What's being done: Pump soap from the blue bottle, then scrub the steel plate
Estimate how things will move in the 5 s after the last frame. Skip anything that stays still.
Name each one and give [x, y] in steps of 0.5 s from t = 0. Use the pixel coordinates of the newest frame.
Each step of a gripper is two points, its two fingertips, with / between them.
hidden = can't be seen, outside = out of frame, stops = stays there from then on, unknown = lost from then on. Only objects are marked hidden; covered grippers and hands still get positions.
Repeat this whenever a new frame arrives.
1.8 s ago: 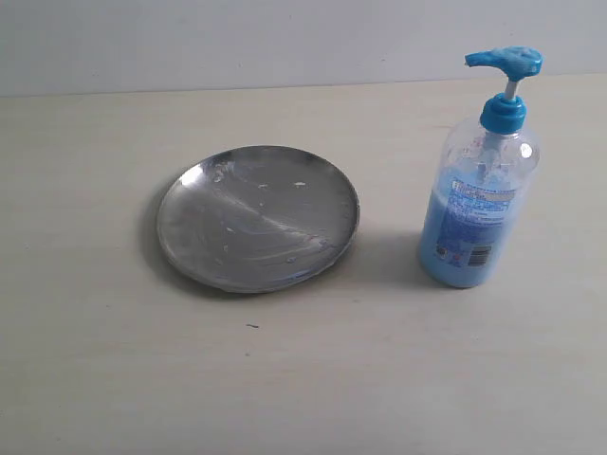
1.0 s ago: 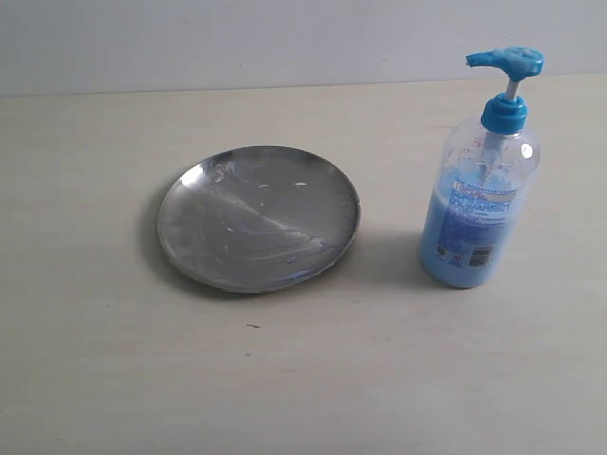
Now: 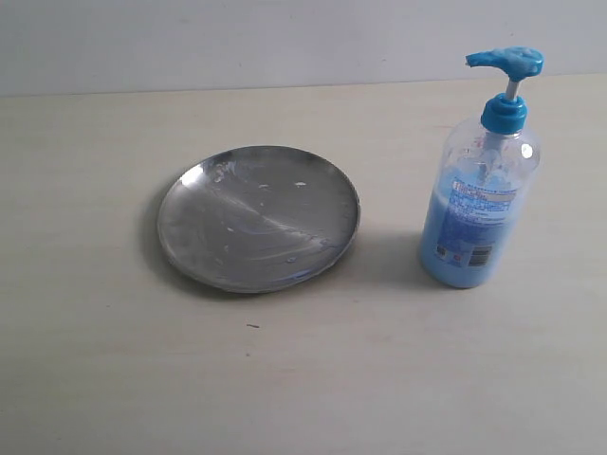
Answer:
robot's right gripper: outside outside outside outside [582, 213]/outside [514, 246]/[598, 236] [477, 268]/[553, 264] [471, 270]/[543, 256] [464, 270]/[533, 254] [426, 244]/[514, 220] [421, 221]/[509, 202]

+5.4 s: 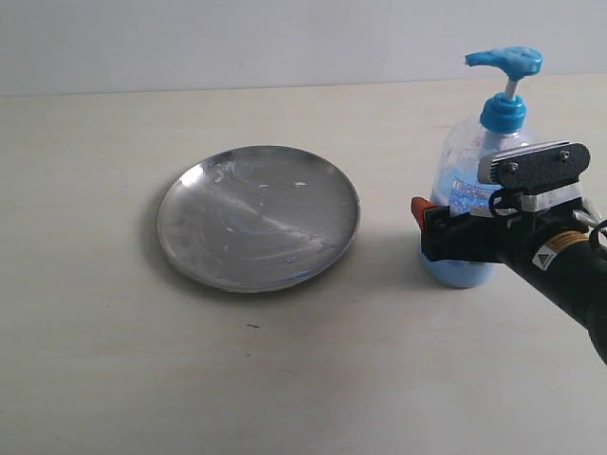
blue soap pump bottle: [481, 186] [471, 184] [433, 190] [390, 173] [382, 178] [373, 183] [367, 186] [365, 186] [364, 186] [359, 193] [356, 197]
robot's right gripper: [412, 209]/[498, 191] [414, 206]/[486, 191] [387, 226]/[458, 199] [342, 200]/[417, 164] [345, 222]/[419, 192] [323, 216]/[396, 189] [334, 213]/[409, 190] [334, 215]/[408, 188] [334, 215]/[407, 187] [334, 216]/[409, 190] [328, 223]/[406, 199]

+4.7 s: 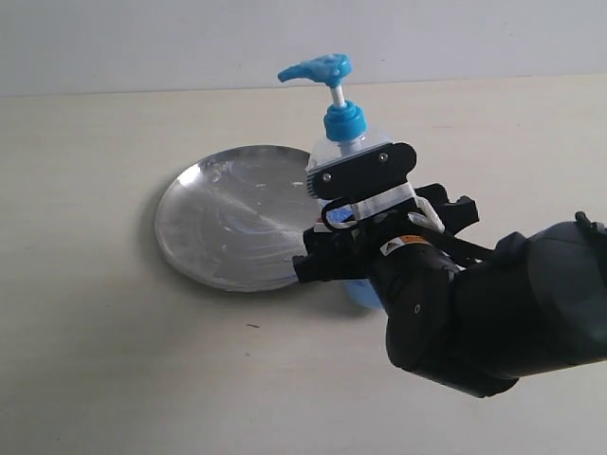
blue soap pump bottle: [355, 197] [357, 196] [359, 195] [359, 195] [363, 195] stops
robot's left gripper: outside outside outside outside outside [319, 18]/[320, 18] [303, 89]/[304, 89] [302, 72]/[303, 72] [338, 28]/[339, 28] [348, 38]/[349, 38] [345, 37]/[346, 37]
robot's right gripper: [324, 224]/[400, 199] [328, 223]/[406, 199] [328, 223]/[405, 199] [328, 223]/[405, 198] [333, 224]/[410, 198] [339, 224]/[416, 197] stops

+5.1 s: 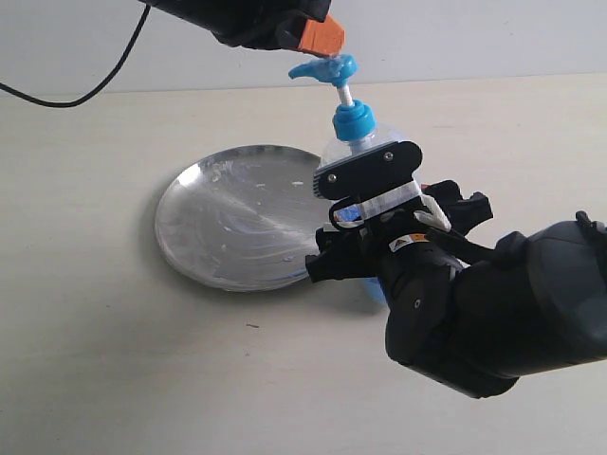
blue soap pump bottle: [367, 194] [368, 194] [370, 194] [370, 194] [374, 194] [379, 194] [379, 195] [390, 182] [404, 166] [441, 152] [473, 158]
robot's left gripper: [345, 38]/[346, 38] [350, 49]/[351, 49] [354, 55]/[355, 55] [348, 56]/[349, 56] [356, 60]/[357, 61] [369, 79]/[369, 79] [368, 87]/[368, 87] [343, 216]/[344, 216] [285, 96]/[286, 97] [278, 60]/[279, 60] [277, 44]/[277, 44]
robot's right gripper: [339, 223]/[416, 196] [340, 223]/[417, 196] [341, 223]/[419, 197] [341, 223]/[419, 197] [343, 222]/[421, 197] [347, 221]/[426, 198] [348, 221]/[427, 199] [343, 220]/[421, 195] [349, 198]/[432, 178] [391, 173]/[479, 166] [422, 177]/[505, 182]

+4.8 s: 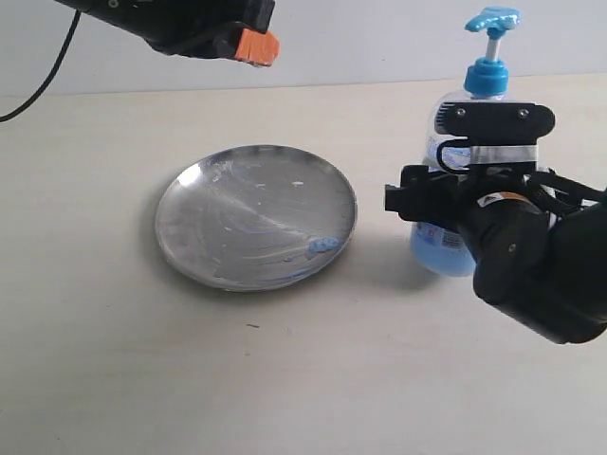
blue soap pump bottle: [468, 161] [482, 154] [488, 164] [489, 176] [482, 181] [491, 185] [492, 186] [493, 186] stops
robot's left gripper: [278, 55]/[278, 55] [275, 36]/[276, 36] [274, 30]/[275, 30] [274, 28]/[275, 29] [274, 27]/[275, 27] [273, 23]/[274, 23] stops
robot's right gripper: [413, 172]/[499, 175] [431, 168]/[513, 172] [434, 174]/[517, 171] [434, 189]/[517, 183] [424, 194]/[505, 186] [435, 197]/[518, 193] [437, 198]/[519, 194] [436, 199]/[519, 189] [438, 188]/[534, 178] [443, 185]/[541, 177] [447, 181]/[548, 174]

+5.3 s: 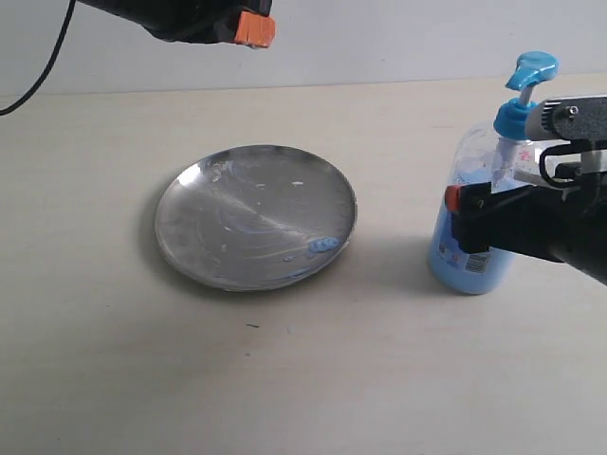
robot's left gripper: [275, 32]/[276, 32] [278, 64]/[279, 64] [279, 84]/[280, 84] [279, 84]/[280, 84] [279, 84]/[280, 84] [269, 96]/[269, 96] [264, 165]/[264, 165] [301, 221]/[301, 221] [336, 225]/[336, 225] [340, 242]/[341, 242] [334, 246]/[335, 247]
robot's right gripper: [448, 194]/[551, 188] [461, 214]/[556, 203] [466, 238]/[508, 228] [413, 309]/[414, 308] [525, 302]/[525, 302] [561, 217]/[561, 217] outside outside stops

